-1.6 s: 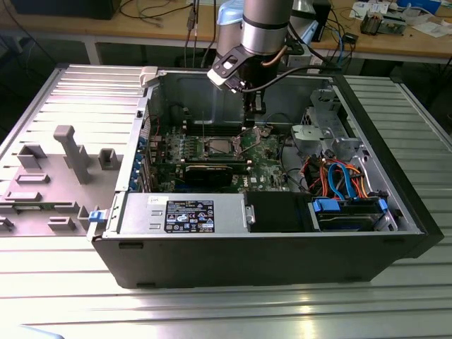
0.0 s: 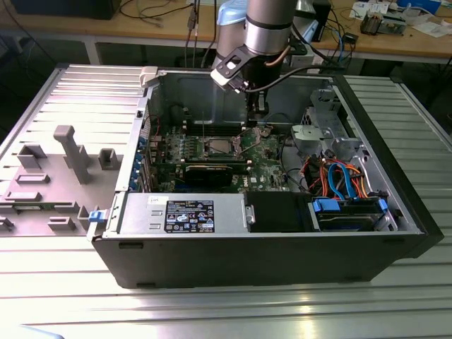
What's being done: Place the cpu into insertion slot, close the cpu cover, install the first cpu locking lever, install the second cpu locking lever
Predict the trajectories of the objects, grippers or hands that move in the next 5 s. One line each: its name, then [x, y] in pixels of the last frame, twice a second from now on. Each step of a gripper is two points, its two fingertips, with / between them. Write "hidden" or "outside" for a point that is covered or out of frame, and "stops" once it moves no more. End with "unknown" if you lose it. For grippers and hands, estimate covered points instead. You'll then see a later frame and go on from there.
gripper: [250, 126]/[250, 126] [251, 126]/[251, 126] [253, 126]/[253, 126] [255, 126]/[255, 126] [256, 126]/[256, 126] [261, 127]/[261, 127] [264, 128]/[264, 128] [267, 130]/[267, 130] [269, 133]/[269, 132] [267, 134]/[267, 133] [265, 134]/[265, 133]

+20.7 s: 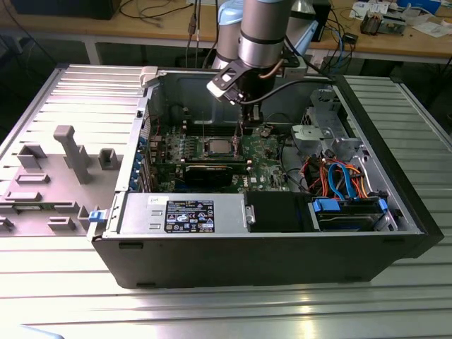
metal CPU socket cover: [237, 136] [232, 139] [227, 142] [222, 144] stops
gripper: [246, 133]/[246, 133] [245, 133]/[245, 133] [244, 133]/[244, 133] [244, 133]/[244, 133] [243, 133]/[243, 133] [242, 133]/[242, 133] [240, 133]/[240, 133] [239, 133]/[239, 133] [237, 133]/[237, 133] [234, 133]/[234, 133] [230, 133]/[230, 133]

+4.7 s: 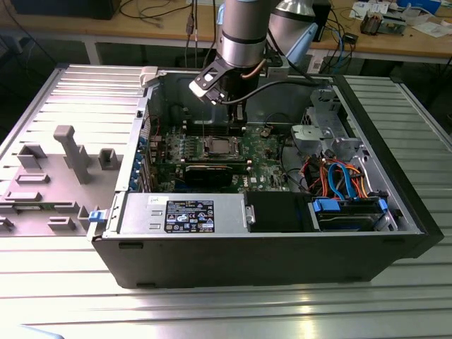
gripper: [233, 133]/[233, 133] [229, 133]/[229, 133] [228, 133]/[228, 133] [228, 133]/[228, 133] [228, 134]/[228, 133] [227, 134]/[227, 134] [222, 136]/[222, 136] [217, 139]/[217, 139] [212, 142]/[212, 142] [211, 144]/[211, 144] [211, 146]/[211, 146]

